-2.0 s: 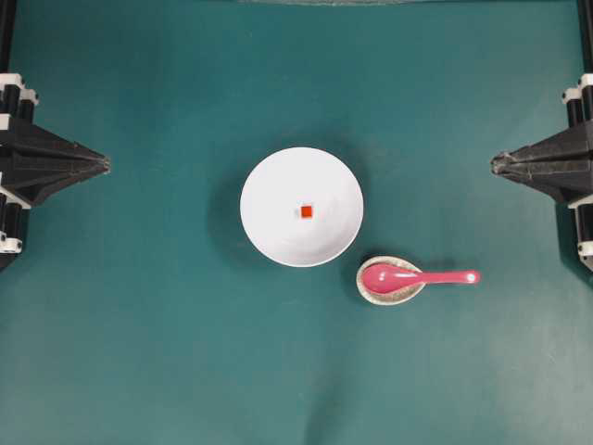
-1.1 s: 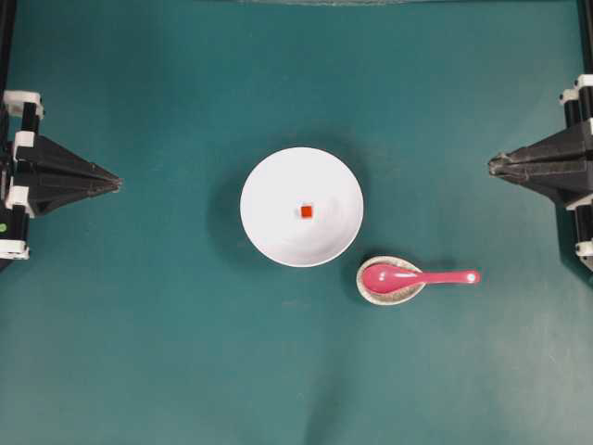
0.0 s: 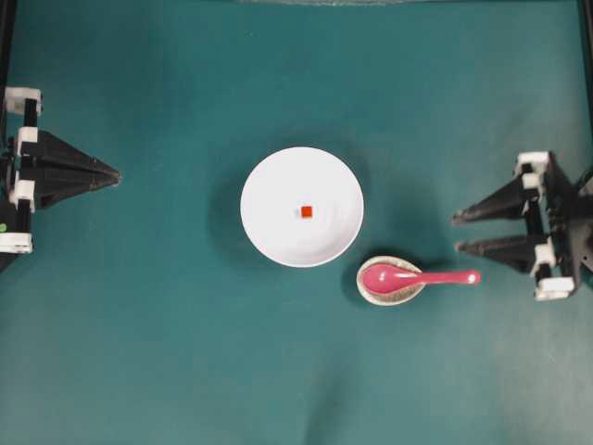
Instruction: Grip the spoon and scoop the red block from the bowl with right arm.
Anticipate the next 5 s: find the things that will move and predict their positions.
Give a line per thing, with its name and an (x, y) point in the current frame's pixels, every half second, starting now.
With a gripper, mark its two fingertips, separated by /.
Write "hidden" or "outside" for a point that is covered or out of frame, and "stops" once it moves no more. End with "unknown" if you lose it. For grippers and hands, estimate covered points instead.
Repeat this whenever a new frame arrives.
pink spoon: (415, 278) (415, 278) (415, 278) (415, 278) (415, 278) (415, 278) (411, 273) (393, 249) (373, 224) (350, 191) (341, 198)
right gripper: (452, 219)/(455, 247) (436, 251)/(438, 278) (430, 264)/(431, 292) (430, 265)/(431, 293) (430, 266)/(431, 291) (430, 268)/(430, 289) (426, 264)/(426, 282) (409, 238)/(409, 258) (392, 211)/(392, 231) (376, 177)/(376, 196) (364, 179)/(366, 199)

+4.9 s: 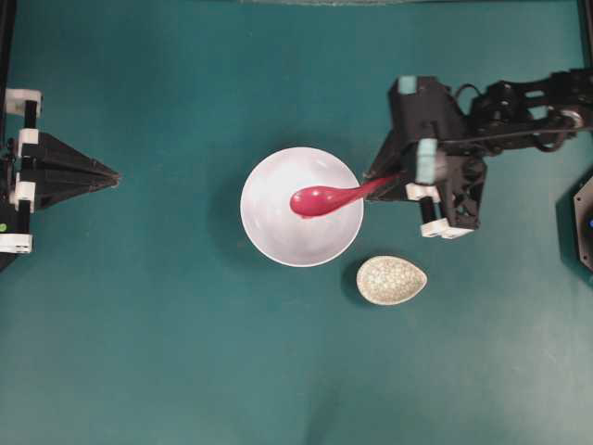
pink spoon: (340, 196) (345, 205) (343, 193) (346, 196) (343, 205) (318, 201) (296, 197) (290, 195) (294, 192) stops
small red block: (307, 211) (307, 211) (307, 211) (307, 211) (307, 211) (283, 205) (261, 199) (259, 198) (257, 193) stops
right gripper: (364, 176)/(366, 197) (365, 188)/(368, 207) (362, 178)/(364, 196) (359, 183)/(361, 199) (354, 192)/(357, 209) (331, 188)/(333, 205) (310, 184)/(312, 200) (303, 181)/(306, 197) (308, 179)/(310, 196) (310, 178)/(312, 195) (313, 179)/(316, 196)

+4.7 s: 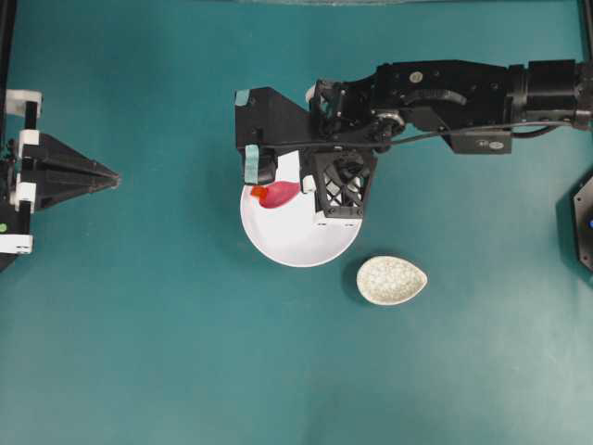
pink spoon: (294, 191) (298, 193) (302, 195) (304, 196) (308, 197) (314, 199) (321, 201) (325, 204) (320, 197) (322, 192) (329, 188)
small red block: (258, 193) (261, 194) (264, 194) (269, 196) (271, 197) (276, 197) (286, 198) (289, 202) (282, 194) (283, 190) (291, 186)
right gripper: (310, 178)/(313, 195) (315, 181)/(318, 197) (320, 183)/(322, 200) (322, 184)/(325, 201) (326, 186)/(328, 203) (333, 188)/(334, 206) (340, 189)/(339, 208) (343, 193)/(342, 213) (338, 186)/(337, 206) (340, 182)/(339, 201) (347, 176)/(347, 197)

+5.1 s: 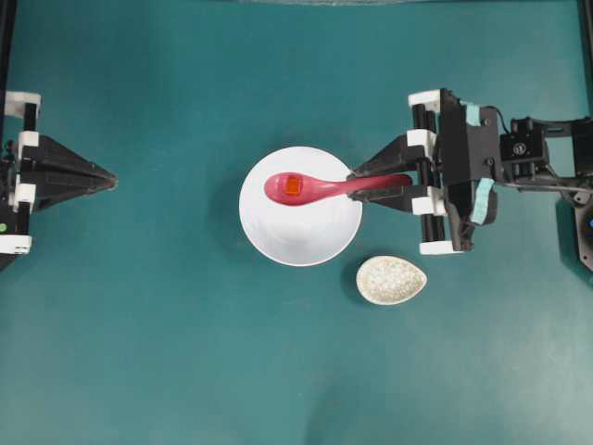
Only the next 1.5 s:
pink spoon: (331, 187) (331, 183) (331, 178) (332, 173)
small red block: (293, 185) (293, 181) (293, 177) (293, 173)
right gripper: (348, 175)/(348, 196) (350, 169)/(350, 191) (351, 163)/(351, 186) (352, 157)/(352, 182)

